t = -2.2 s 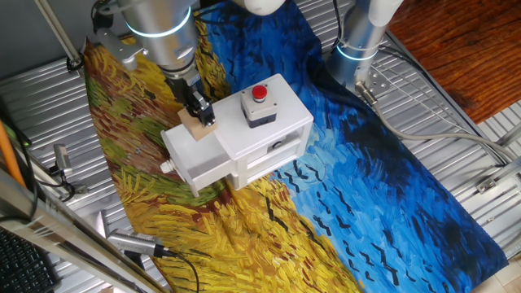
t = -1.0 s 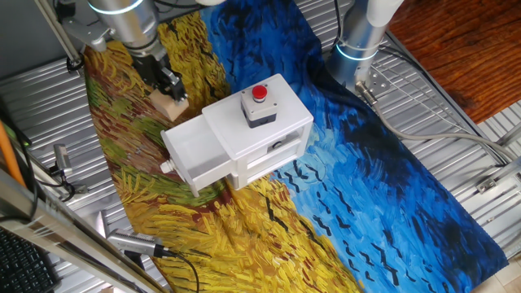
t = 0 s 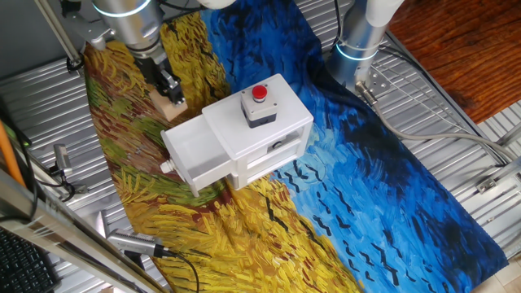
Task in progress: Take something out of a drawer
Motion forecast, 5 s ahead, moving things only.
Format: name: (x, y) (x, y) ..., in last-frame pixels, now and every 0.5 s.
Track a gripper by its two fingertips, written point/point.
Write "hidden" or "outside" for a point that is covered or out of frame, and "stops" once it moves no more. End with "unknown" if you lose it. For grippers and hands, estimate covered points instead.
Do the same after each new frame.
wooden block: (168, 103) (165, 100) (162, 98) (160, 95) (159, 95) (156, 100) (158, 103) (159, 104) (159, 107) (159, 111) (160, 112)
gripper: (176, 103)/(160, 91) (170, 95)/(155, 83) (168, 96)/(153, 85) (167, 96)/(153, 85) (164, 97)/(151, 84) (163, 102)/(151, 91) (165, 106)/(152, 95) (166, 105)/(152, 95) (164, 110)/(152, 99) (165, 114)/(154, 102) (166, 116)/(154, 105)

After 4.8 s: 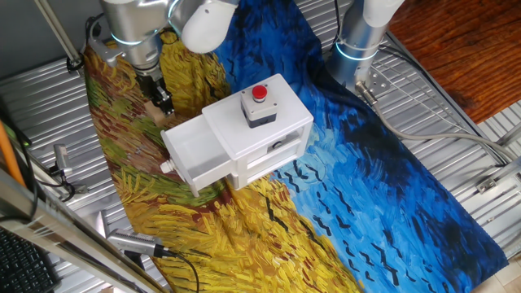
gripper: (166, 115)/(154, 104) (166, 117)/(154, 106) (166, 118)/(154, 107) (167, 117)/(154, 107) (167, 118)/(154, 107) (167, 118)/(154, 107) (166, 114)/(152, 103) (168, 101)/(148, 87) (167, 97)/(152, 86) (161, 93)/(159, 91) (160, 92)/(160, 91)

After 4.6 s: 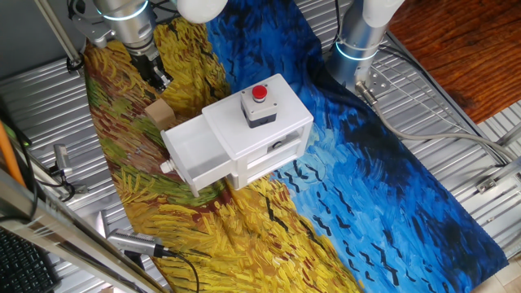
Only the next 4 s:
gripper: (160, 92)/(159, 92) (160, 92)/(160, 91) (160, 92)/(160, 91) (160, 92)/(160, 91) (160, 92)/(160, 92) (159, 93)/(159, 93) (154, 96)/(154, 96) (144, 100)/(144, 100) (140, 104)/(140, 104)

